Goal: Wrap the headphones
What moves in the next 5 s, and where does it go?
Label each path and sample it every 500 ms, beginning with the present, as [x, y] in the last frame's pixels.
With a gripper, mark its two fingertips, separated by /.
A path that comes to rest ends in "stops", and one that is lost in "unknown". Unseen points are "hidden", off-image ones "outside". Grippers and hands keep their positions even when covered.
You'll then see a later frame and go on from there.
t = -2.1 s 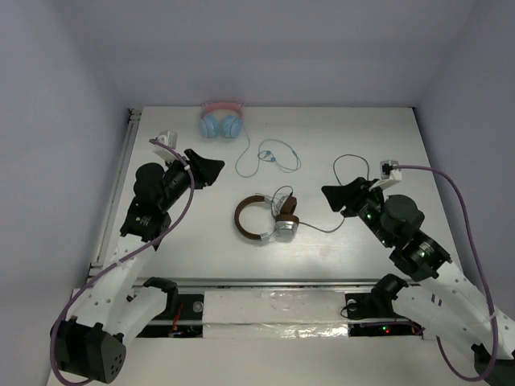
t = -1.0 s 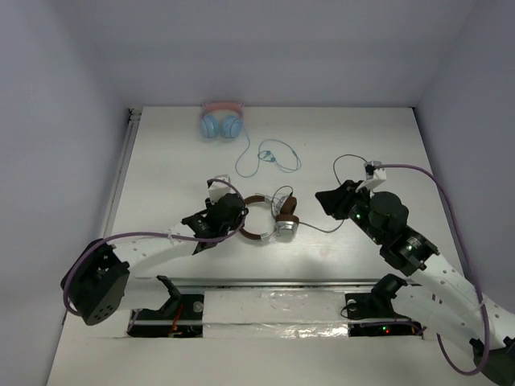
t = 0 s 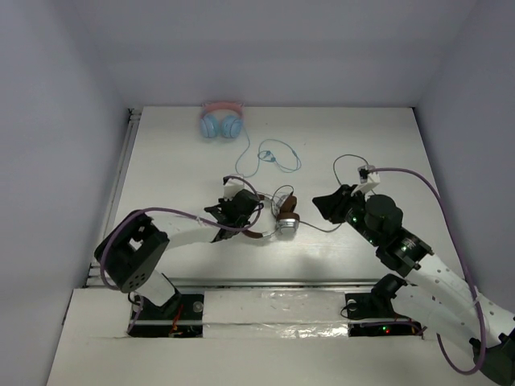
brown and silver headphones with black cable: [268, 216] [262, 189] [256, 160] [251, 155] [257, 137] [265, 118] [268, 104] [259, 106] [266, 158] [268, 199] [268, 220]
robot's left gripper: [236, 214]/[238, 214] [214, 153]/[216, 153] [214, 148]/[216, 149] [209, 135]/[212, 136] [216, 116]/[218, 117] [223, 91]/[225, 91] [231, 101]/[233, 101] [224, 109]/[226, 108] [232, 162]/[234, 161] [229, 189]/[231, 189] [234, 213]/[236, 213]
robot's right gripper: [314, 198]/[316, 198] [293, 202]/[296, 201] [283, 197]/[298, 189] [280, 188]/[296, 180] [273, 194]/[287, 186] [274, 205]/[285, 200] [281, 211]/[281, 211] [253, 240]/[253, 240] [249, 252]/[249, 252] [276, 229]/[276, 229] [295, 199]/[295, 199]

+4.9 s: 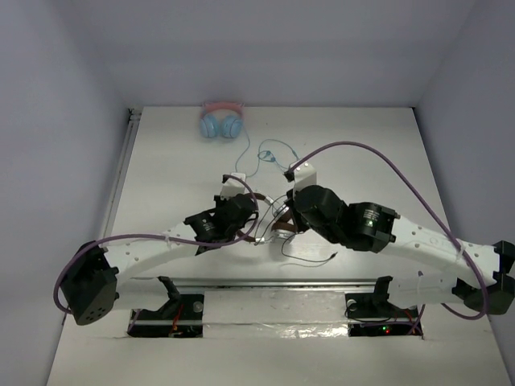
brown and silver headphones with black cable: [267, 219] [269, 223] [268, 230] [275, 229] [273, 213] [279, 192] [287, 153] [282, 119] [263, 128] [254, 170] [270, 207]
robot's left gripper: [231, 209]/[233, 209] [232, 212]/[234, 212] [230, 214]/[232, 215] [241, 208]/[243, 209] [237, 190]/[239, 191] [246, 166]/[248, 167] [249, 127]/[251, 128] [241, 107]/[243, 107] [227, 127]/[229, 126] [212, 170]/[214, 170] [234, 200]/[237, 200]
robot's right gripper: [290, 208]/[290, 208] [309, 185]/[309, 185] [313, 188]/[313, 188] [308, 180]/[308, 180] [295, 184]/[295, 184] [280, 187]/[280, 187] [272, 199]/[273, 198] [264, 220]/[264, 220] [247, 257]/[247, 257] [238, 271]/[238, 271] [262, 222]/[262, 222]

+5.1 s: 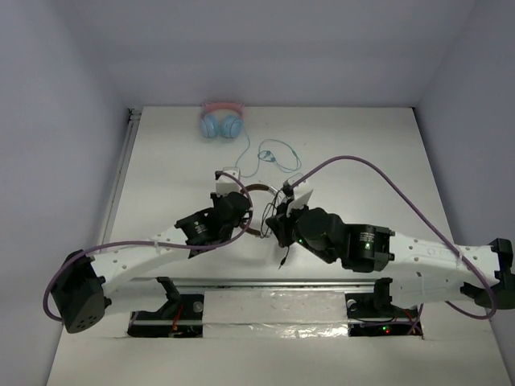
brown and silver headphones with black cable: [272, 211] [278, 226] [283, 233] [279, 231] [272, 210] [277, 189] [274, 165] [270, 159] [270, 159] [271, 161] [277, 154]
robot's left gripper: [235, 203]/[237, 203] [243, 221]/[245, 222] [249, 221]/[251, 222] [245, 216]/[247, 217] [236, 193]/[238, 193] [242, 174]/[244, 175] [239, 159]/[241, 159] [233, 150]/[235, 150] [231, 147]/[234, 147] [234, 149]/[236, 149] [241, 144]/[243, 144]
robot's right gripper: [266, 219]/[266, 219] [289, 180]/[289, 180] [303, 170]/[303, 170] [304, 172]/[304, 172] [302, 184]/[303, 184] [298, 199]/[299, 198] [303, 206]/[306, 205] [296, 196]/[302, 193] [290, 196]/[298, 188] [278, 196]/[278, 196] [277, 204]/[277, 204]

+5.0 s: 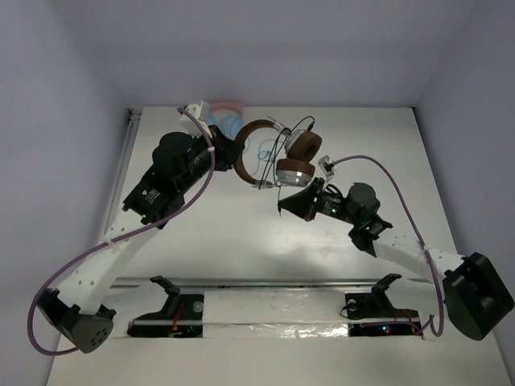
brown and silver headphones with black cable: [277, 154] [270, 146] [270, 165] [276, 170] [280, 173] [280, 175] [281, 175] [284, 181] [286, 182] [286, 181] [289, 197]
robot's left gripper: [241, 144]/[243, 144] [235, 143]/[237, 142] [237, 164]/[239, 164] [242, 172]/[244, 171] [245, 172]/[247, 172] [245, 173]/[247, 172] [245, 173]/[247, 173] [249, 175]/[251, 175] [253, 179]/[255, 179] [252, 177]/[254, 177] [257, 192]/[259, 192]
robot's right gripper: [277, 204]/[277, 204] [274, 211]/[274, 211] [272, 202]/[272, 202] [273, 184]/[273, 184] [266, 181]/[266, 181] [266, 180]/[266, 180] [265, 182]/[265, 182] [265, 191]/[266, 191] [266, 201]/[271, 202] [280, 202]/[285, 203] [315, 202]/[319, 203]

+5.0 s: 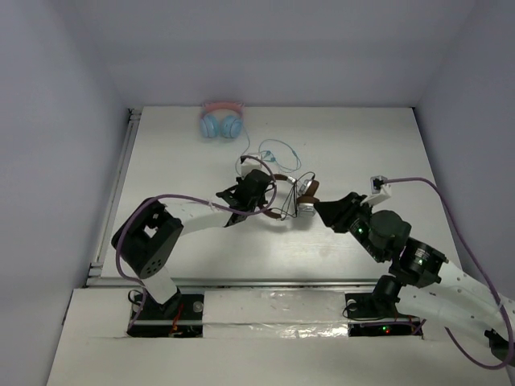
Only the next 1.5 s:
brown and silver headphones with black cable: [289, 197] [287, 207] stops
robot's left gripper: [257, 192]/[259, 192] [258, 204]/[260, 204] [244, 192]/[272, 191] [215, 173]/[244, 170]
robot's right gripper: [315, 202]/[319, 203] [318, 203]/[328, 205] [333, 194]/[353, 200] [382, 189]/[396, 200]

